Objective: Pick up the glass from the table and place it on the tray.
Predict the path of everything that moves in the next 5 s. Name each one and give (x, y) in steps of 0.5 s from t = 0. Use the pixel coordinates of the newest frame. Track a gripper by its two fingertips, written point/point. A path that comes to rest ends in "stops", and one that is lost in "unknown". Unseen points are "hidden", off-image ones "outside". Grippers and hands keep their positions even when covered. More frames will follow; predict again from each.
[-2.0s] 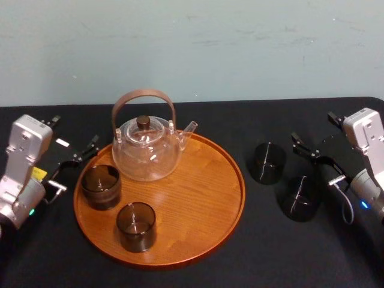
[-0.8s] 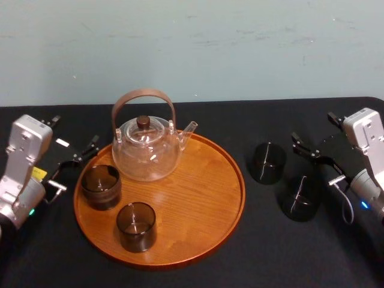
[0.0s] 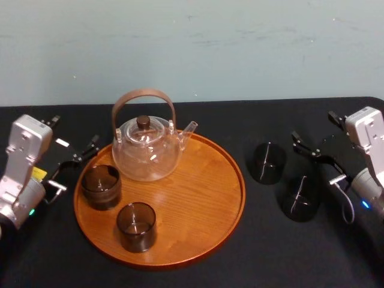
robot's right gripper: (296, 131)/(330, 113) (292, 144)/(327, 125) (284, 169)/(317, 148) (278, 190)/(310, 168) (281, 193)/(313, 171) (289, 195)/(322, 175) (293, 200)/(325, 181) (294, 201)/(327, 183) (293, 203)/(325, 185) (290, 201)/(321, 183) (288, 200)/(319, 183)

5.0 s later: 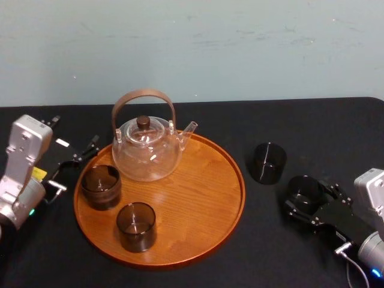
smoky glass cup: (302, 198) (302, 197) (301, 196) (292, 191) (263, 185) (226, 190) (203, 197) (191, 203) (187, 209) (185, 211) (183, 211)
robot's right gripper: (288, 200)/(319, 183) (285, 198)/(315, 181) (286, 197)/(313, 181) (279, 192)/(306, 173) (245, 190)/(272, 168) (209, 196)/(234, 171) (187, 203)/(211, 176) (173, 209)/(196, 183) (171, 216)/(193, 189) (169, 220)/(191, 193) (166, 220)/(190, 190)

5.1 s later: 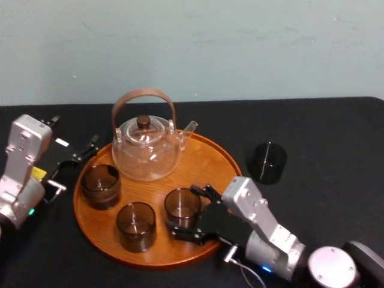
robot's right gripper: (168, 217)/(192, 187) (187, 203)/(214, 173) (230, 194)/(258, 170) (280, 178)/(312, 160) (289, 167)/(320, 153) (272, 169)/(301, 153) (268, 170)/(297, 153) (262, 167)/(289, 150) (255, 163)/(281, 147) (250, 163)/(276, 146) (251, 162)/(275, 147)

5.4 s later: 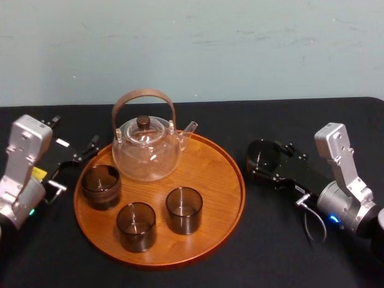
smoky glass cup: (263, 160) (249, 155) (221, 155) (214, 157) (214, 158) (214, 158) (215, 162) stops
robot's right gripper: (251, 160)/(274, 143) (238, 157)/(261, 138) (210, 157)/(232, 137) (202, 158)/(224, 137) (202, 160)/(224, 139) (202, 160)/(224, 139) (203, 159)/(227, 137) (212, 150)/(237, 128) (240, 137)/(268, 116) (278, 146)/(309, 130) (268, 150)/(299, 132)

